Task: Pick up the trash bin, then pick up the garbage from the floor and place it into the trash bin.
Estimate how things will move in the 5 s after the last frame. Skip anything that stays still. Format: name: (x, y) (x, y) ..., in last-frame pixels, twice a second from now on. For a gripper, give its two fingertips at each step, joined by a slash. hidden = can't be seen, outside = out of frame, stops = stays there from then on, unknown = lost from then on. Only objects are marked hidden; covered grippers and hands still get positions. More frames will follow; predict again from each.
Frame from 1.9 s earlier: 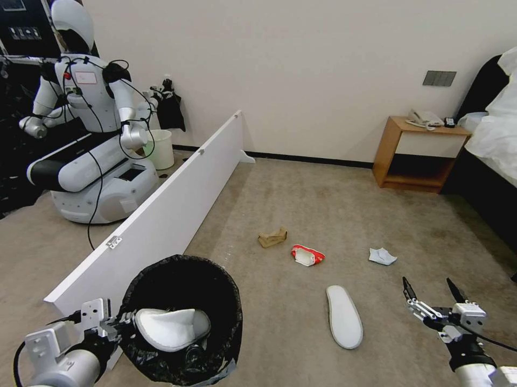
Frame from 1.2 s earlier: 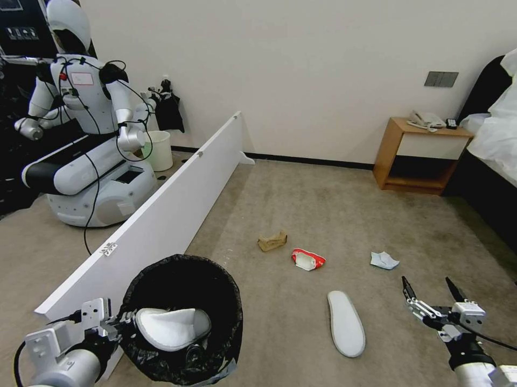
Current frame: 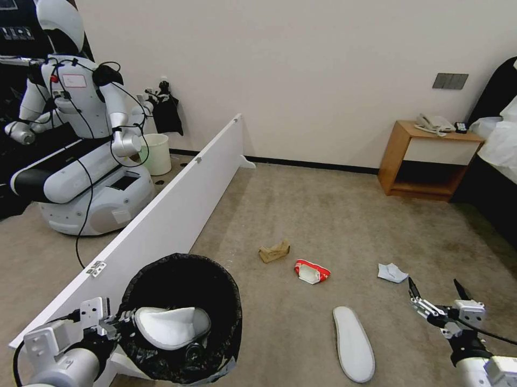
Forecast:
black-lined trash bin: (180, 319) (174, 315) (170, 313) stops
white slipper: (172, 327) (166, 324) (162, 323) stops
robot's left gripper: (135, 306)/(136, 306) (128, 304)/(129, 303) (123, 303)/(124, 303) stops
robot's right gripper: (455, 281)/(409, 279) (425, 294)/(391, 293) (408, 319)/(381, 317) (398, 338)/(373, 331) (385, 340)/(362, 332) (380, 341)/(357, 331) (374, 342)/(352, 332) (366, 342)/(344, 333) (363, 342)/(342, 334) (359, 339)/(349, 336) (357, 337)/(356, 337)

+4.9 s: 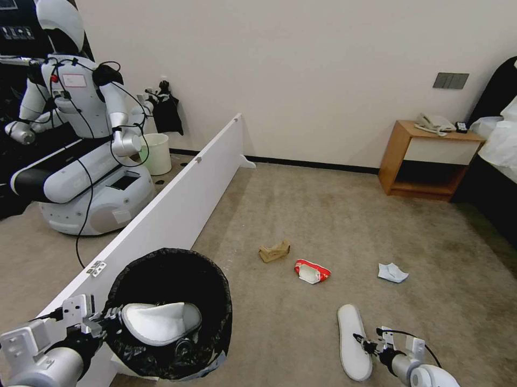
black-lined trash bin: (168, 314) (171, 314) (175, 318) (177, 321) (178, 321) stops
white slipper: (355, 343) (364, 306) (303, 223) (234, 188) (194, 207) (178, 238) (166, 255) (163, 262) (164, 273) (185, 296) (197, 304)
white slipper: (161, 323) (163, 323) (167, 328) (169, 331) (170, 331) (172, 332) (173, 334) (172, 337) (173, 339) (172, 338) (171, 335)
robot's left gripper: (122, 303)/(123, 302) (124, 303)/(125, 303) (128, 306)/(129, 306) (131, 309)/(131, 309) (132, 309)/(132, 309) (134, 309)/(135, 309) stops
robot's right gripper: (356, 338)/(356, 337) (365, 308)/(364, 307) (324, 226)/(324, 227) (230, 187)/(230, 188) (199, 220)/(199, 221) (190, 248)/(189, 249) (175, 267)/(174, 268) (172, 272)/(172, 273) (176, 276)/(175, 277) (181, 268)/(173, 292) (186, 264)/(175, 304)

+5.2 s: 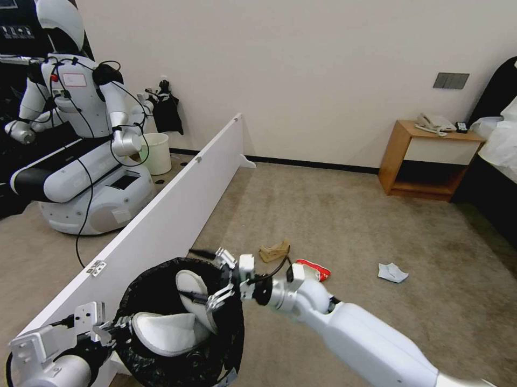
white slipper: (196, 303) (196, 308) (197, 312) (198, 315) (200, 317) (202, 319) (202, 319) (203, 320) (205, 320) stops
crushed red and white paper cup: (312, 272) (312, 272) (312, 272) (312, 275) (313, 278) (315, 284) (318, 296) (323, 316) (331, 342) (338, 372) (340, 380)
robot's right gripper: (190, 257)/(179, 297) (259, 205)/(241, 235) (389, 235)/(354, 248) (461, 289)/(414, 287) (467, 294)/(420, 291) (463, 293)/(417, 291) (460, 292)/(414, 290) (459, 292)/(413, 290) stops

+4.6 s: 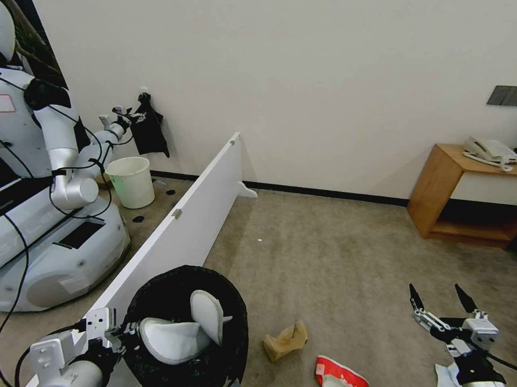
black-lined trash bin: (185, 331) (185, 331) (185, 332) (184, 332) (181, 333) (179, 335) (178, 337) (177, 338) (175, 340) stops
white slipper: (208, 320) (208, 321) (208, 322) (206, 321) (203, 322) (201, 324) (201, 326) (200, 327) (199, 330) stops
crushed red and white paper cup: (340, 379) (340, 380) (341, 381) (341, 381) (341, 381) (341, 380) (339, 373) (336, 364) stops
white slipper: (174, 340) (174, 341) (174, 342) (173, 342) (170, 343) (168, 346) (167, 347) (166, 349) (164, 352) stops
robot's left gripper: (139, 317)/(139, 317) (140, 318)/(141, 318) (139, 318)/(140, 318) (138, 318)/(139, 318) (133, 321)/(134, 321) (132, 323)/(133, 322) (131, 325)/(132, 324) (131, 325)/(132, 325) (128, 329)/(129, 329) stops
robot's right gripper: (457, 290)/(412, 289) (456, 291)/(410, 291) (457, 294)/(412, 293) (449, 299)/(406, 299) (413, 303)/(378, 315) (407, 309)/(373, 320) (408, 311)/(374, 322) (402, 309)/(370, 322) (377, 325)/(352, 345) (360, 342)/(339, 364) (350, 347)/(330, 368)

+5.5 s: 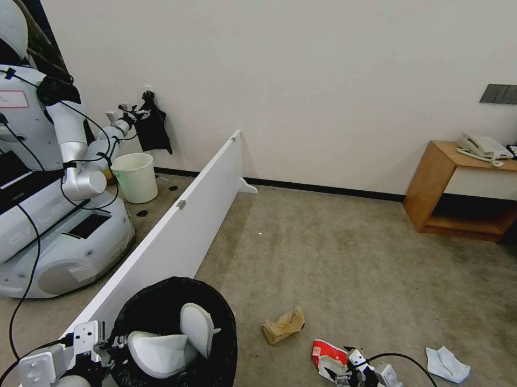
black-lined trash bin: (173, 342) (173, 342) (173, 342) (173, 342) (175, 344) (176, 345) (175, 345) (175, 346) (176, 349) (177, 351) (178, 353)
white slipper: (197, 332) (197, 333) (197, 333) (198, 334) (199, 336) (201, 337) (200, 337) (200, 338) (202, 341) stops
crushed red and white paper cup: (335, 362) (336, 362) (336, 361) (328, 321) (302, 244) (223, 225) (175, 276) (162, 311) (166, 314) (169, 316) (176, 328)
white slipper: (162, 354) (162, 354) (162, 354) (162, 355) (164, 356) (166, 357) (164, 357) (165, 358) (166, 360) (167, 363) (168, 365)
robot's left gripper: (126, 331)/(126, 331) (125, 331)/(126, 331) (125, 331)/(126, 331) (127, 332)/(127, 331) (128, 332)/(129, 332) (129, 334)/(130, 333) (128, 333)/(129, 333) (128, 334)/(129, 334) (128, 338)/(129, 338) (128, 342)/(129, 341) (130, 343)/(131, 343)
robot's right gripper: (347, 350)/(327, 370) (340, 359)/(328, 372) (338, 366)/(337, 367) (342, 344)/(342, 344) (322, 254)/(322, 254) (231, 229)/(231, 229) (184, 274)/(184, 274) (169, 313)/(169, 313) (169, 325)/(169, 326) (176, 323)/(176, 323) (175, 318)/(173, 325)

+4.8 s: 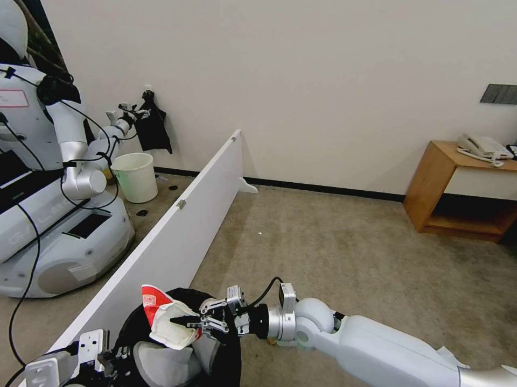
white slipper: (204, 345) (204, 341) (204, 336) (204, 333) (204, 329) stops
crushed red and white paper cup: (171, 318) (182, 343) (191, 363) stops
robot's right gripper: (176, 321)/(176, 322) (175, 312)/(170, 335) (180, 301)/(171, 343) (218, 219)/(204, 250) (289, 210)/(265, 219) (301, 258)/(280, 275) (298, 288)/(288, 317) (296, 304)/(294, 338) (306, 314)/(302, 346) (313, 309)/(307, 338) (306, 297)/(299, 324)

